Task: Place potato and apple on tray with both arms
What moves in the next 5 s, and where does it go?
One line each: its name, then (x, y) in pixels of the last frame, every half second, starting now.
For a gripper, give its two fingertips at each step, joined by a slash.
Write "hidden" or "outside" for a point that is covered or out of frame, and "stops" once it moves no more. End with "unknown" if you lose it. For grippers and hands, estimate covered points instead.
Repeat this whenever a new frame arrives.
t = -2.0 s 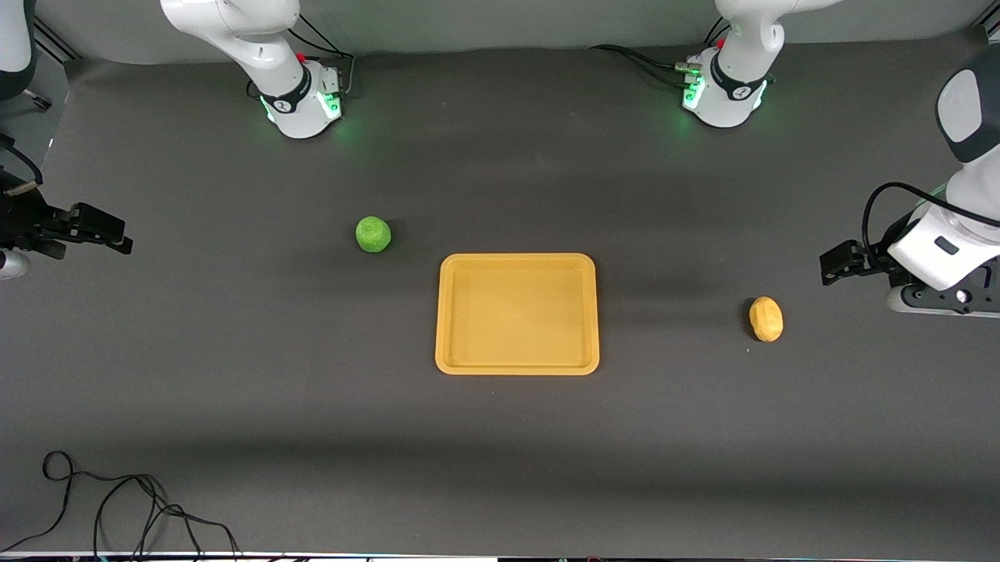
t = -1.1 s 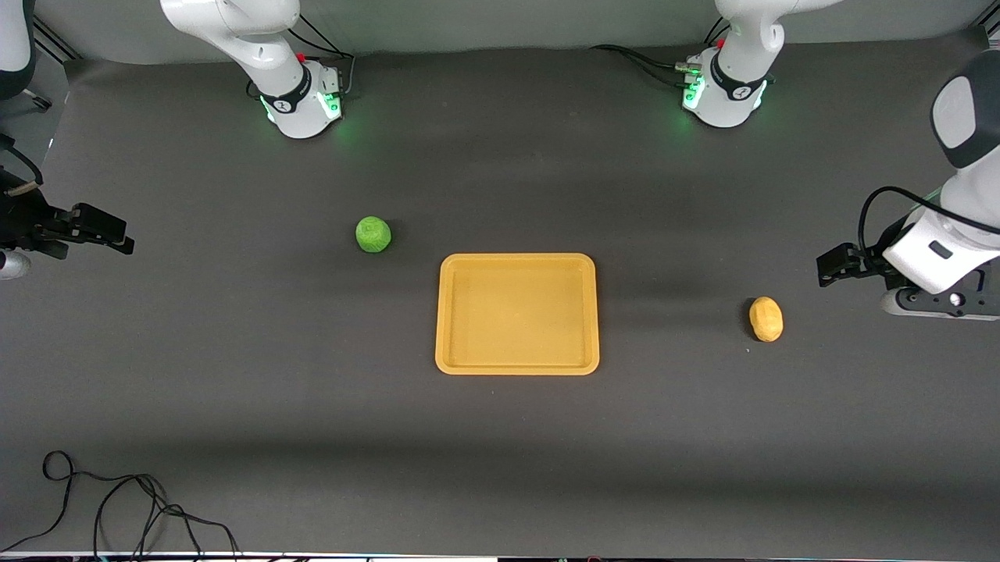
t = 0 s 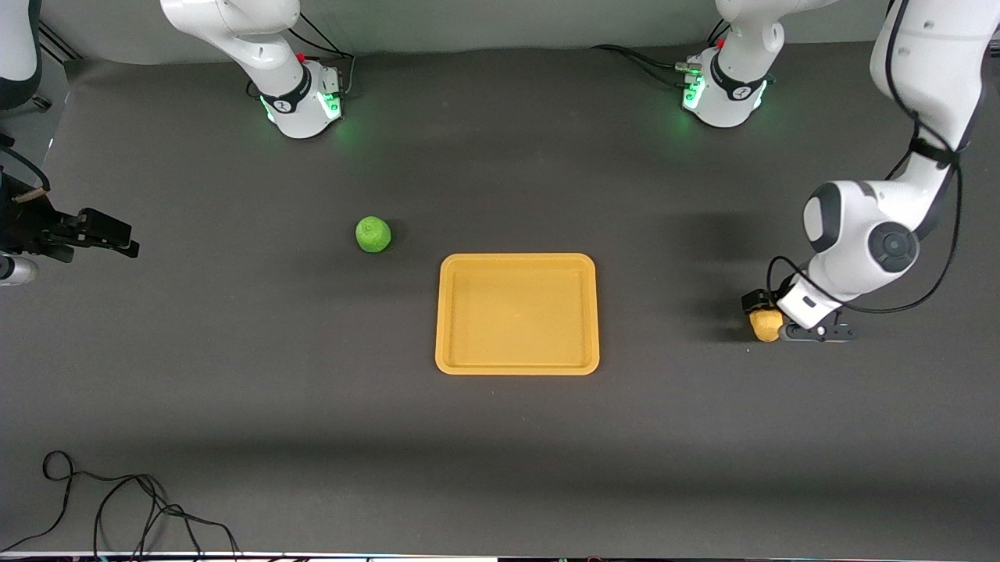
yellow potato: (766, 318) (769, 322) (723, 315) (637, 306) hidden (553, 308) stops
robot's left gripper: (748, 310)/(789, 311) (753, 317)/(779, 318) (707, 310)/(737, 309) (588, 295)/(615, 293) (557, 303)/(584, 302) (557, 309)/(598, 307) (689, 319)/(741, 314) (871, 289)/(931, 290) (880, 279)/(943, 283) (841, 276)/(902, 279) (854, 277)/(919, 279)
robot's right gripper: (74, 256)/(134, 252) (75, 262)/(135, 258) (75, 262)/(135, 258) (74, 262)/(134, 258) (74, 263)/(134, 259) (139, 258)/(198, 254) (279, 191)/(335, 189) (305, 171)/(354, 169) (341, 218)/(381, 217) (354, 237)/(391, 237) (358, 236)/(386, 236)

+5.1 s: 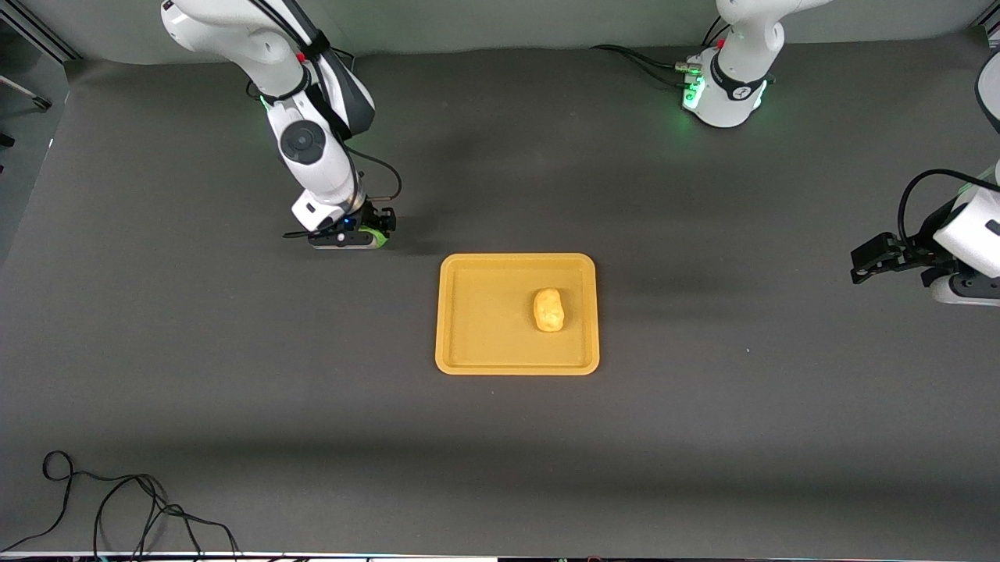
green apple: (370, 231) (346, 211) (406, 235) (456, 276) (505, 317) (502, 318) (497, 318) stops
robot's left gripper: (856, 277)/(921, 280) (869, 278)/(936, 281) stops
robot's right gripper: (357, 235)/(385, 235) (326, 210)/(362, 210) (383, 234)/(425, 233) (498, 262)/(536, 261) (488, 318)/(522, 320) (482, 319)/(512, 321) (479, 318)/(510, 321) (472, 321)/(509, 324) (464, 314)/(511, 319) (386, 257)/(443, 265) (235, 241)/(296, 247)

